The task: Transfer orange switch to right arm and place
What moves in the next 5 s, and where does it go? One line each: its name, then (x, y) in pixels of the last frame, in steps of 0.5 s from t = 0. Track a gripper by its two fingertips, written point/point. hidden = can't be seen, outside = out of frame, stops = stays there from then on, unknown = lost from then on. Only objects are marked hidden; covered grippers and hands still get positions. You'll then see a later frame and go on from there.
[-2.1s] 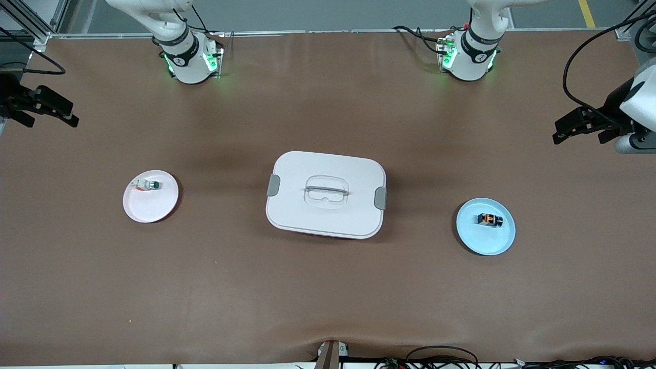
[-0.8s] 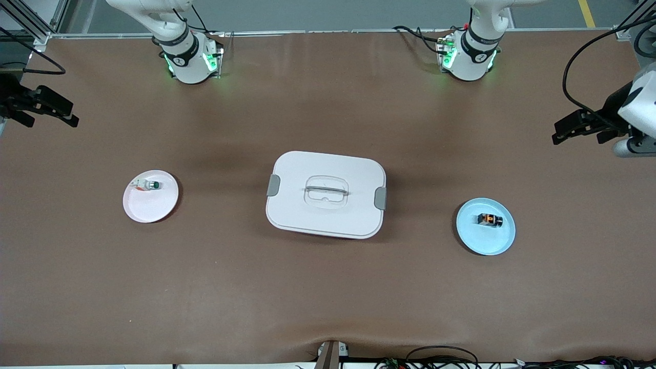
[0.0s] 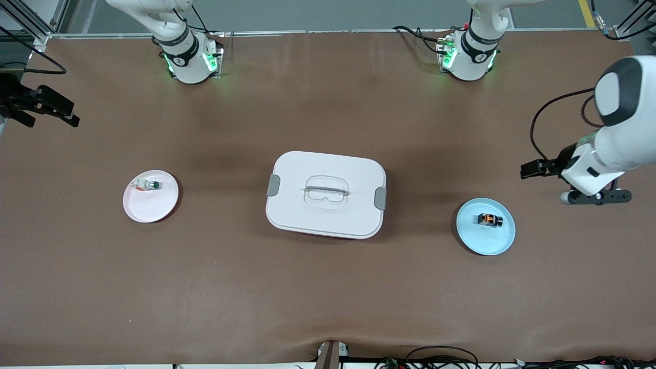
orange and black switch: (490, 220) (490, 220) (490, 220) (490, 220) (490, 220) (490, 220) (490, 220) (491, 220) (497, 217) (501, 215) (483, 206)
robot's left gripper: (524, 175)/(558, 174) (510, 189)/(540, 192) (498, 201)/(526, 204) (486, 213)/(514, 219) (480, 217)/(508, 223) (478, 217)/(505, 222) (477, 216)/(503, 221) (480, 219)/(500, 222) (486, 219)/(507, 221) (497, 215)/(519, 214) (481, 206)/(501, 200)

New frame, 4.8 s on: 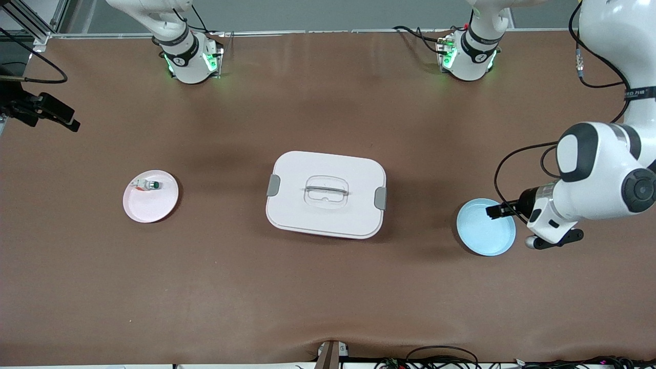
orange and black switch: (494, 212) (461, 195) (403, 177) (354, 166) (326, 163) (311, 161) (304, 160) stops
robot's left gripper: (489, 212)/(510, 207) (457, 195)/(475, 184) (398, 177)/(413, 158) (348, 171)/(354, 148) (321, 171)/(320, 145) (301, 168)/(302, 143) stops
robot's right gripper: (38, 124)/(77, 128) (38, 124)/(77, 128) (35, 123)/(74, 128) (37, 126)/(76, 130) (58, 150)/(93, 156) (69, 159)/(103, 160) (122, 163)/(146, 159) (182, 166)/(201, 156) (218, 164)/(237, 149) (253, 161)/(274, 143) (280, 155)/(303, 136)

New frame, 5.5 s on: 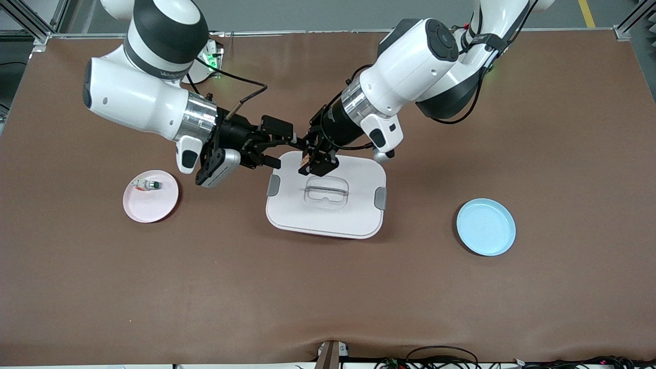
orange and black switch: (305, 163) (305, 163) (305, 163) (305, 163) (305, 163) (305, 164) (305, 164) (300, 167) (279, 173) (258, 180) hidden
robot's left gripper: (302, 172)/(302, 147) (302, 172)/(302, 147) (302, 173)/(302, 148) (302, 172)/(302, 147) (302, 173)/(302, 148) (302, 173)/(302, 148) (302, 173)/(302, 148) (303, 176)/(304, 143) (307, 179)/(307, 146) (332, 193)/(328, 158) (368, 197)/(367, 162)
robot's right gripper: (283, 164)/(306, 147) (293, 168)/(317, 151) (294, 169)/(317, 152) (301, 172)/(319, 159) (305, 171)/(318, 161) (307, 170)/(318, 162) (307, 170)/(318, 162) (306, 174)/(317, 165) (296, 184)/(307, 174) (261, 186)/(272, 175) (213, 192)/(222, 180)

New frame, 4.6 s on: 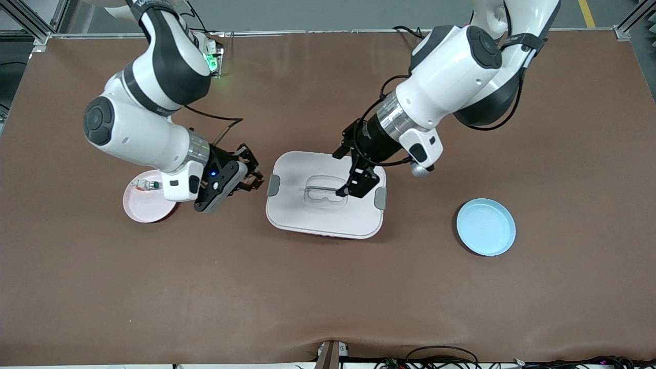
orange and black switch: (253, 181) hidden hidden hidden hidden hidden hidden hidden hidden (151, 200) (151, 200)
robot's left gripper: (340, 194)/(336, 159) (377, 197)/(376, 164) (402, 199)/(408, 170) (426, 192)/(444, 172) (453, 188)/(482, 182) (483, 189)/(516, 191) (517, 194)/(551, 193) (548, 185)/(586, 183) (554, 182)/(593, 180) stops
robot's right gripper: (250, 187)/(260, 176) (206, 194)/(214, 181) (173, 196)/(179, 182) (151, 199)/(155, 186) (145, 200)/(149, 188) (145, 199)/(149, 188) (144, 203)/(148, 192) (147, 208)/(150, 197) (152, 208)/(155, 198) stops

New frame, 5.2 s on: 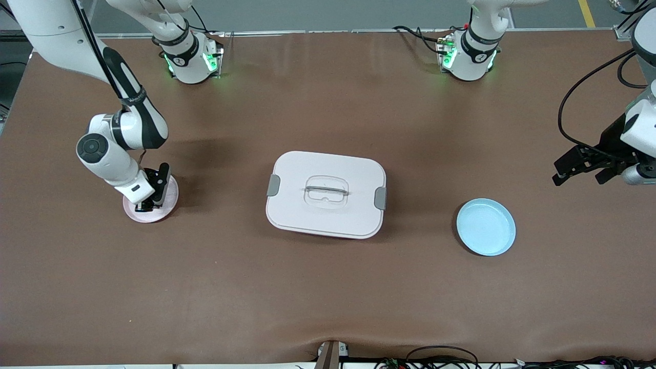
robot's left gripper: (557, 183)/(596, 181) (566, 174)/(607, 172) (566, 166)/(608, 165) (569, 165)/(611, 163) (569, 165)/(611, 163) (569, 165)/(611, 163) (569, 165)/(611, 163) (568, 165)/(611, 163) (568, 165)/(610, 163) (568, 164)/(610, 163) (565, 158)/(608, 157)
robot's right gripper: (155, 207)/(157, 196) (154, 209)/(158, 194) (153, 211)/(159, 187) (150, 206)/(160, 181) (137, 201)/(153, 175) (109, 193)/(134, 169) (91, 175)/(123, 159) (80, 166)/(116, 159) (65, 152)/(104, 151) (67, 142)/(106, 141) (72, 141)/(111, 139)

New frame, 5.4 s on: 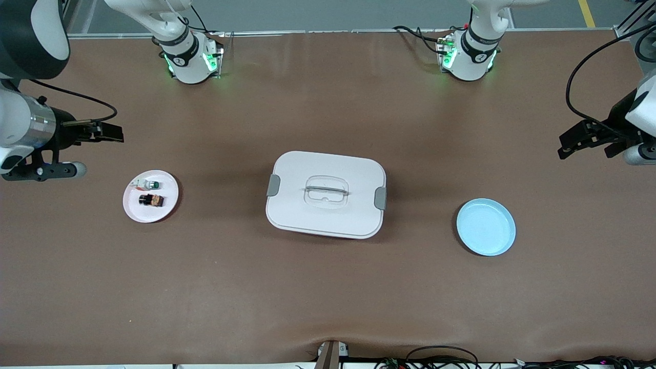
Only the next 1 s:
robot's right gripper: (82, 141)/(121, 138) (70, 139)/(109, 138) (61, 141)/(102, 140)

